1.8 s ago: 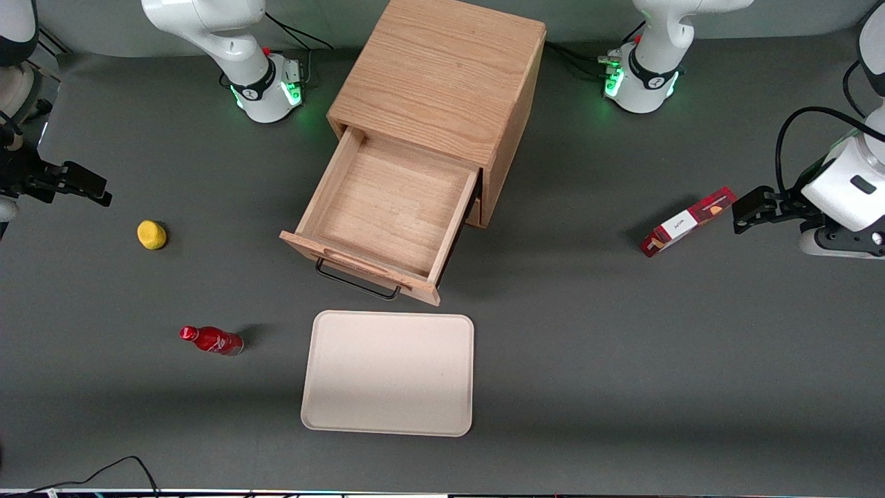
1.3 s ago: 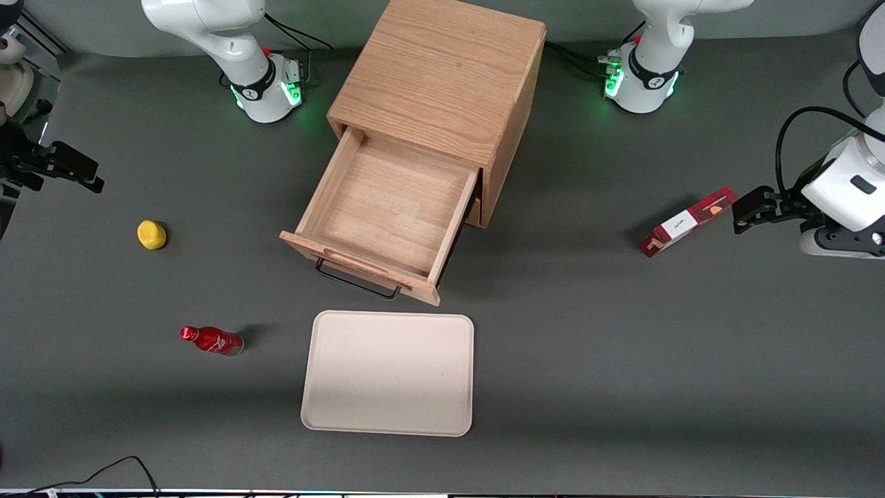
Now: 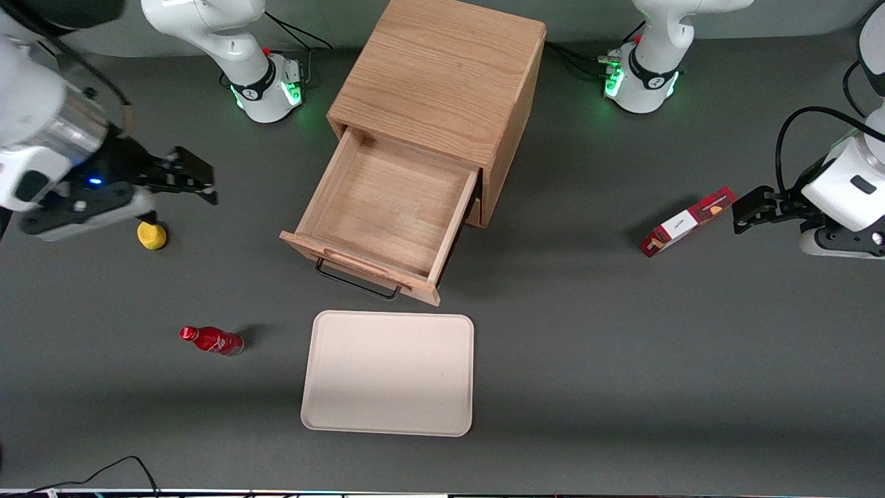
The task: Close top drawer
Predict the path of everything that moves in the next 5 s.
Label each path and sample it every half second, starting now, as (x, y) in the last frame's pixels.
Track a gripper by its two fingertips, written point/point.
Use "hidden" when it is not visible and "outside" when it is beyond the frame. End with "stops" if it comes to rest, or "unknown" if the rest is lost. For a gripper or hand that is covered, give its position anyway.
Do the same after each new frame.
gripper: (158, 219)/(213, 201) (232, 265)/(279, 231) (265, 301)/(291, 251) (288, 315)/(310, 266) (307, 325)/(329, 281) (317, 322)/(340, 280) (322, 323)/(344, 283) (326, 320)/(348, 280) (331, 313)/(351, 275) (332, 310)/(352, 274) (339, 305)/(358, 267)

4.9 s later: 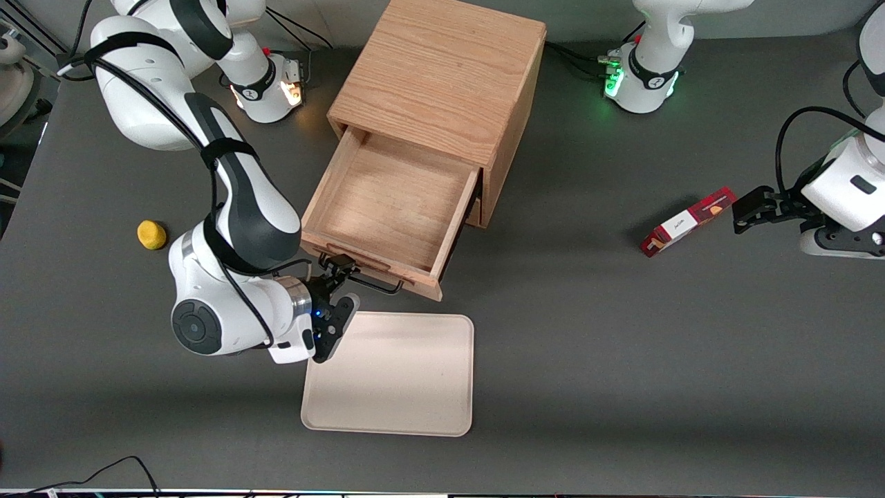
wooden top drawer: (389, 206) (399, 186) (406, 169) (411, 158) (418, 143) (427, 125) (431, 117) stops
gripper: (336, 308)/(356, 270) (348, 283)/(366, 246) (351, 262)/(370, 225) (360, 249)/(380, 212) (374, 235)/(395, 199) (379, 212)/(399, 176) (381, 198)/(401, 161) (377, 193)/(397, 155) (355, 179)/(380, 137) (180, 136)/(235, 114) (78, 161)/(129, 156)

